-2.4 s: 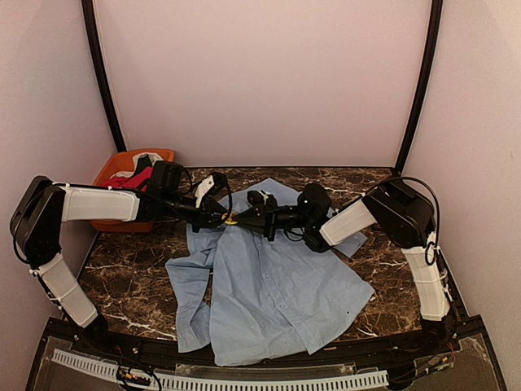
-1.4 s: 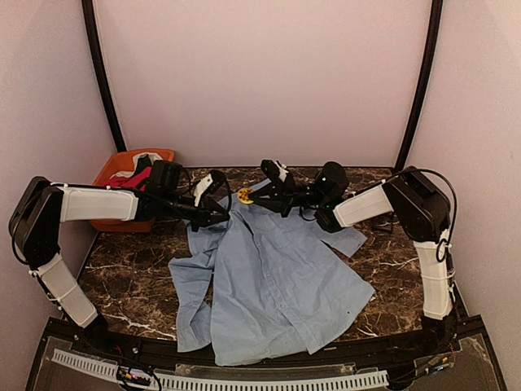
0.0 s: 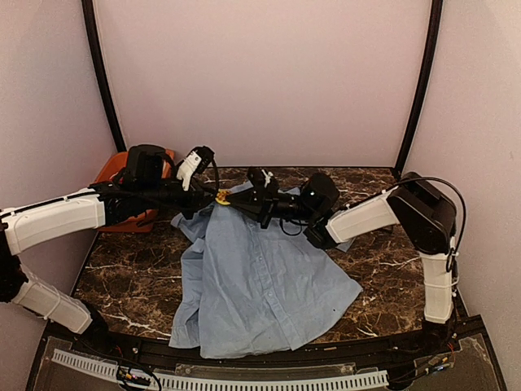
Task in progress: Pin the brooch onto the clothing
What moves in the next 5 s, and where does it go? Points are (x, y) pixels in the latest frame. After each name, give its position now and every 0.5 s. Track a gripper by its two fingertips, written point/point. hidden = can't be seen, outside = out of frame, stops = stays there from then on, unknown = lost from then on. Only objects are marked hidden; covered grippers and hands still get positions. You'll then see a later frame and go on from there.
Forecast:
round yellow brooch: (223, 197) (223, 202) (219, 208) (215, 214) (212, 220) (217, 219) (222, 217) (225, 215) (223, 203) (224, 210) (228, 212)
robot's left gripper: (219, 194)/(219, 194) (218, 211)/(218, 211) (215, 225)/(215, 226) (216, 223)/(216, 224) (217, 216)/(217, 217) (216, 218)/(216, 218) (217, 220)/(217, 221) stops
robot's right gripper: (227, 200)/(227, 200) (231, 197)/(231, 197) (223, 210)/(223, 210) (218, 216)/(218, 216) (215, 223)/(215, 223) (222, 222)/(222, 222) (227, 216)/(227, 217) (231, 214)/(231, 215) (228, 205)/(228, 206) (231, 220)/(231, 220) (229, 211)/(229, 211)

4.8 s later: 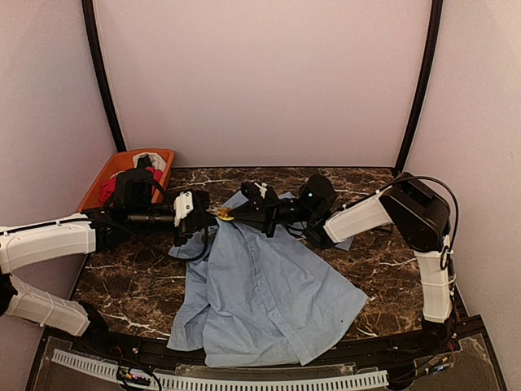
round yellow brooch: (225, 214) (236, 207) (250, 197) (273, 185) (273, 190) (272, 190) (268, 192) (275, 184) (304, 155) (302, 160) (305, 156)
robot's left gripper: (220, 220)/(220, 221) (220, 220)/(220, 220) (215, 207)/(215, 215) (190, 200)/(199, 217) (212, 237)/(219, 247) (228, 237)/(236, 245) (235, 238)/(235, 238) (224, 218)/(224, 218) (241, 216)/(252, 233) (205, 229)/(219, 249) (208, 249)/(215, 260)
robot's right gripper: (229, 215)/(229, 216) (224, 213)/(224, 214) (251, 202)/(251, 203) (277, 188)/(277, 188) (276, 195)/(275, 196) (276, 196)/(276, 196) (272, 197)/(272, 197) (278, 185)/(277, 186) (307, 161)/(307, 161) (305, 164)/(305, 164) (308, 161)/(308, 161)

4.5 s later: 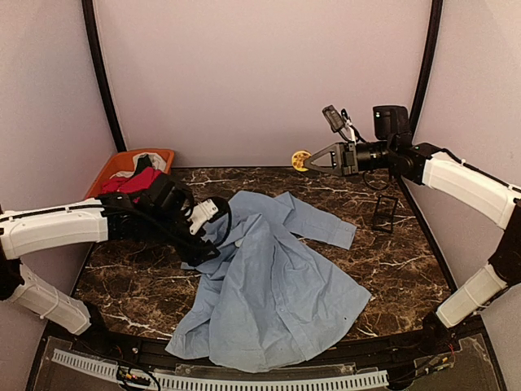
round yellow brooch: (302, 160) (305, 156) (307, 156) (304, 160) (300, 164) (299, 165) (300, 165) (301, 163) (298, 166) (282, 192) (263, 232)
light blue shirt: (269, 284) (269, 284) (263, 276) (261, 276) (259, 276) (258, 275) (258, 274) (258, 274) (254, 272) (251, 273) (251, 278)
robot's left gripper: (204, 234)/(218, 253) (209, 252)/(213, 259) (192, 181)/(193, 181) (171, 174)/(180, 191) (193, 212)/(201, 229) (199, 231)/(206, 248) (226, 218)/(235, 234) (234, 248)/(234, 249) (211, 211)/(212, 212) (199, 231)/(199, 231) (198, 270)/(198, 271)
robot's right gripper: (305, 164)/(305, 164) (308, 160)/(308, 160) (310, 161)/(310, 161) (311, 159)/(311, 159) (302, 169)/(302, 169) (302, 169)/(302, 169) (303, 168)/(303, 168) (303, 168)/(303, 168) (303, 167)/(303, 167) (280, 182)/(280, 182) (264, 234)/(264, 233)

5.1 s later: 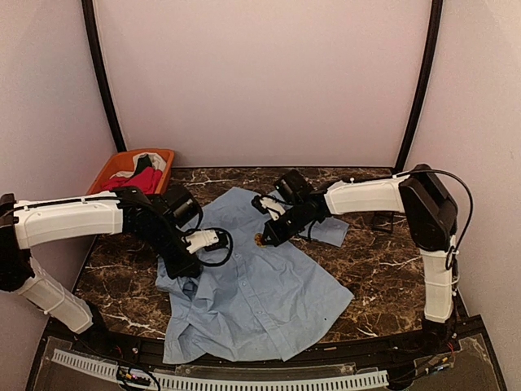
round yellow brooch: (260, 239) (266, 237) (281, 227) (297, 219) (297, 189) (297, 178) (297, 179) (287, 176) (278, 185) (275, 195) (256, 209)
light blue shirt: (251, 278) (251, 278) (253, 275) (256, 271) stops
robot's left gripper: (198, 275)/(198, 276) (194, 280)/(195, 281) (191, 281)/(192, 281) (199, 252)/(200, 256) (208, 237)/(215, 254) (222, 221)/(230, 242) (226, 246)/(230, 261) (223, 256)/(225, 261) (225, 246)/(225, 247) (225, 228)/(225, 228) (225, 228)/(225, 229)
robot's right gripper: (264, 242)/(264, 241) (271, 239)/(271, 239) (285, 228)/(286, 228) (302, 220)/(302, 220) (299, 192)/(300, 192) (300, 183)/(300, 183) (301, 183)/(301, 183) (289, 178)/(289, 178) (283, 189)/(283, 189) (277, 202)/(277, 202) (251, 233)/(251, 233)

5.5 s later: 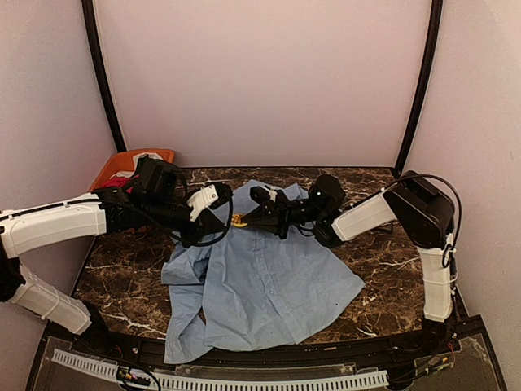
round yellow brooch: (239, 221) (235, 223) (232, 225) (232, 225) (235, 223) (236, 219) (229, 224) (230, 227) (232, 222) (231, 213) (227, 208)
robot's left gripper: (224, 228)/(224, 228) (223, 226)/(224, 227) (223, 226)/(223, 227) (223, 226)/(224, 227) (223, 227)/(224, 227) (224, 227)/(224, 227) (224, 226)/(224, 227) (223, 227)/(224, 228) (223, 225)/(224, 226) (219, 213)/(219, 214) (220, 209)/(220, 209)
robot's right gripper: (242, 222)/(242, 222) (235, 224)/(235, 224) (234, 227)/(234, 228) (236, 224)/(236, 224) (239, 224)/(239, 225) (242, 220)/(242, 221) (233, 224)/(233, 225) (235, 227)/(235, 228) (236, 223)/(236, 223) (237, 214)/(237, 214) (228, 208)/(228, 209)

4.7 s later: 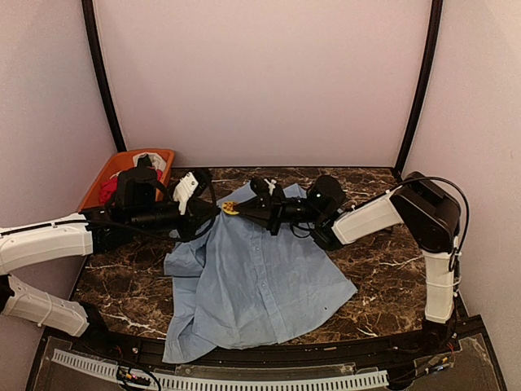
round yellow brooch: (230, 208) (223, 209) (225, 207) (227, 205) (230, 207) (231, 209) (229, 207) (225, 206) (220, 206) (220, 210) (223, 215)
robot's left gripper: (219, 210)/(219, 210) (219, 207)/(220, 208) (219, 207)/(219, 207) (219, 208)/(219, 208) (221, 210)/(221, 210) (222, 212)/(222, 212) (221, 214)/(221, 214) (219, 214)/(220, 214) (215, 213)/(216, 213) (207, 194)/(211, 204) (208, 200)/(212, 209)
robot's right gripper: (234, 210)/(234, 210) (228, 210)/(228, 210) (233, 204)/(233, 204) (232, 207)/(232, 208) (235, 208)/(235, 209) (236, 211)/(236, 211) (234, 209)/(234, 210) (232, 210)/(232, 211) (223, 206)/(223, 206) (226, 216)/(226, 216) (228, 219)/(228, 219)

